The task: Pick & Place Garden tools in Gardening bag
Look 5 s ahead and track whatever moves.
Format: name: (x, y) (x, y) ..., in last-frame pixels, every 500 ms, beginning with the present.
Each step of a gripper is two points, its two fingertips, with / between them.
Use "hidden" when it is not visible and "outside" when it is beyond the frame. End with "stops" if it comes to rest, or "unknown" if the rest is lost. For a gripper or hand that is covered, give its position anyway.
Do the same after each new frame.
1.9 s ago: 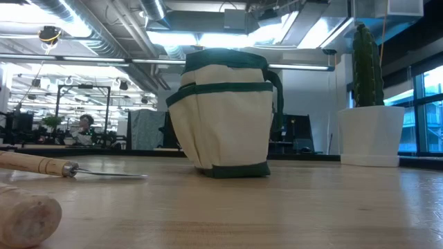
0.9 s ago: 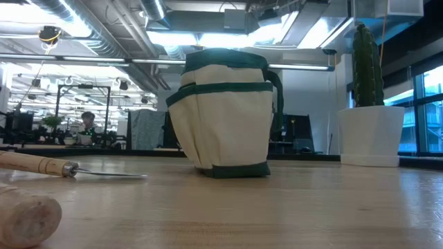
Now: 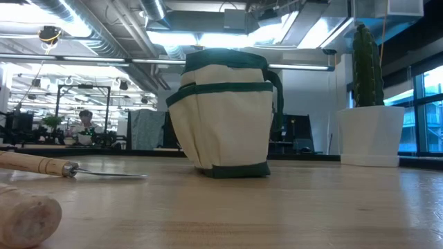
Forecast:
green-handled pruning shears: hidden hidden hidden (230, 23) (227, 34) (233, 47) (239, 58) (238, 59) (237, 60) (234, 61) (232, 63)
robot's left gripper: outside outside outside outside (250, 14)/(251, 13) (253, 18)/(254, 16) (265, 44)/(266, 42) (261, 44)/(262, 42) (262, 43)/(263, 41) (260, 49)/(262, 48) (254, 54)/(255, 53)
robot's right gripper: outside outside (287, 6)/(290, 7) (294, 16)/(296, 14) (293, 16)/(295, 14) (292, 15)/(295, 14) (291, 15)/(293, 15) (277, 59)/(268, 55) (269, 88)/(261, 83) (264, 90)/(264, 90) (262, 88)/(262, 88)

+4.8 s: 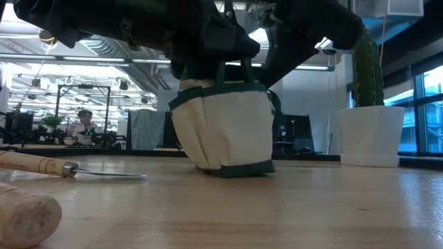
canvas gardening bag with green trim: (224, 119) (224, 120) (225, 122) (225, 124) (225, 124) (225, 123) (226, 123) (227, 123) (230, 125) (231, 125) (231, 122)
green-handled pruning shears: (233, 62) (233, 67) (237, 77) (237, 82) (239, 85) (240, 82) (242, 79) (244, 82) (245, 85) (241, 79) (242, 78)
robot's left gripper: (256, 50)/(257, 49) (255, 62)/(256, 61) (263, 74)/(265, 72) (257, 92)/(259, 91) (238, 77)/(247, 75) (237, 60)/(247, 56) (245, 57)/(246, 57) (247, 73)/(247, 72) (245, 83)/(245, 83) (229, 76)/(237, 75) (224, 52)/(234, 50)
robot's right gripper: (262, 88)/(262, 88) (262, 88)/(262, 88) (263, 89)/(263, 89) (264, 89)/(264, 89) (267, 90)/(267, 90) (267, 90)/(267, 90) (266, 89)/(266, 89) (267, 89)/(267, 89) (273, 90)/(273, 90) (270, 90)/(269, 89) (265, 89)/(263, 83)

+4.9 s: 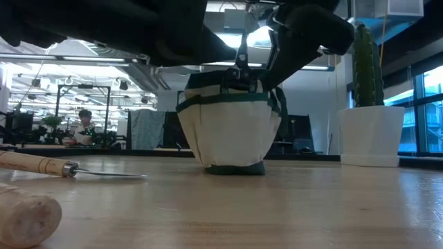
robot's left gripper: (224, 56)/(234, 54) (221, 37)/(231, 33) (213, 7)/(222, 1) outside outside outside outside (155, 47)/(153, 37) (157, 93)/(158, 86) (171, 67)/(167, 56) (91, 109)/(89, 101)
robot's right gripper: (266, 89)/(264, 85) (269, 87)/(265, 77) (273, 3)/(261, 12) outside outside outside outside (299, 21)/(292, 39) (304, 17)/(294, 38) (311, 10)/(298, 34) (312, 12)/(298, 35)

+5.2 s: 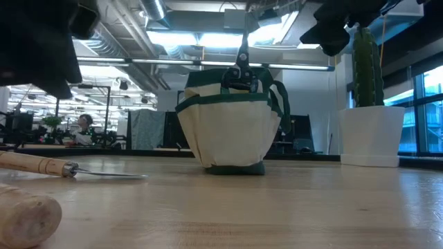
robot's left gripper: (67, 98)/(74, 85) outside (6, 157)/(18, 155) (55, 152)/(65, 152) (90, 125)/(100, 117) (75, 142)/(97, 130) (69, 174)/(91, 170) (79, 163)/(90, 162) (81, 162)/(87, 161) (84, 143)/(88, 143) (92, 166)/(94, 173)
robot's right gripper: (315, 18)/(301, 41) (324, 11)/(307, 37) (324, 10)/(307, 36) (324, 10)/(307, 36) (324, 11)/(307, 37) (322, 11)/(306, 37) (322, 12)/(306, 37) (321, 12)/(306, 37) (321, 12)/(306, 37) (319, 14)/(304, 38) (316, 15)/(303, 39)

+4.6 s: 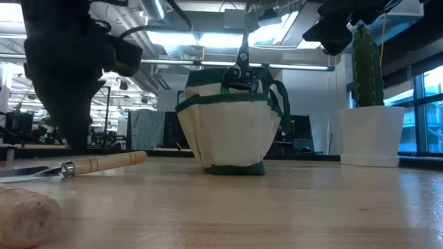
wooden-handled trowel: (70, 167) (75, 167) (92, 140) (115, 92) (126, 18) (112, 48) (110, 57) stops
robot's left gripper: (78, 149)/(81, 150) (92, 169)/(93, 177) (100, 174)/(101, 177) (142, 85)/(145, 84) outside (120, 44)/(123, 42) (117, 49)/(119, 46) (120, 45)/(123, 42) stops
robot's right gripper: (319, 14)/(304, 38) (317, 15)/(303, 39) (316, 16)/(303, 39) (286, 14)/(275, 38) outside/(247, 0) (196, 39)/(207, 55) (200, 57)/(213, 71) (190, 67)/(206, 81) (184, 72)/(202, 84) (180, 89)/(201, 101) (182, 91)/(200, 100)

